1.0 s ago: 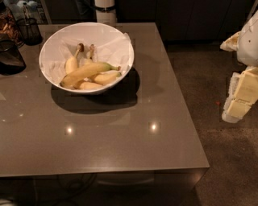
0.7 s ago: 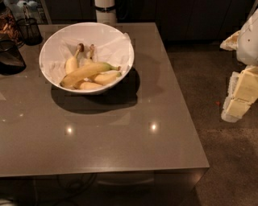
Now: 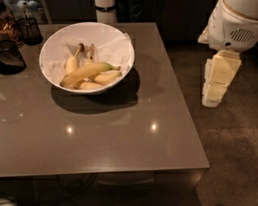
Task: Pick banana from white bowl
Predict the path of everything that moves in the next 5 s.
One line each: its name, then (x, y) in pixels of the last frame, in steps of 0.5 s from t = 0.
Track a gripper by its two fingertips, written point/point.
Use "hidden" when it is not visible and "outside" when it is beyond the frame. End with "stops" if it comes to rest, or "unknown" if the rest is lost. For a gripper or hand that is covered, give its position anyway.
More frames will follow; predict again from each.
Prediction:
white robot gripper with yellowish fingers: (210, 105)/(199, 41) (188, 96)/(176, 36) (178, 89)/(166, 29) (159, 78)/(143, 22) (145, 73)/(129, 20) (133, 71)/(119, 21) (121, 69)/(109, 21) (111, 69)/(103, 24) (104, 70)/(99, 29) (101, 72)/(98, 34) (98, 75)/(96, 38)

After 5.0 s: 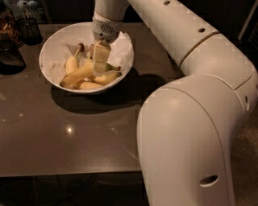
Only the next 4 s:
white robot gripper with yellowish fingers: (98, 75)/(96, 38) (98, 77)/(97, 42) (98, 78)/(97, 46) (98, 78)/(98, 50) (98, 76)/(98, 54) (98, 73)/(98, 58) (99, 71)/(99, 57) (101, 69)/(101, 55) (104, 74)/(104, 56)

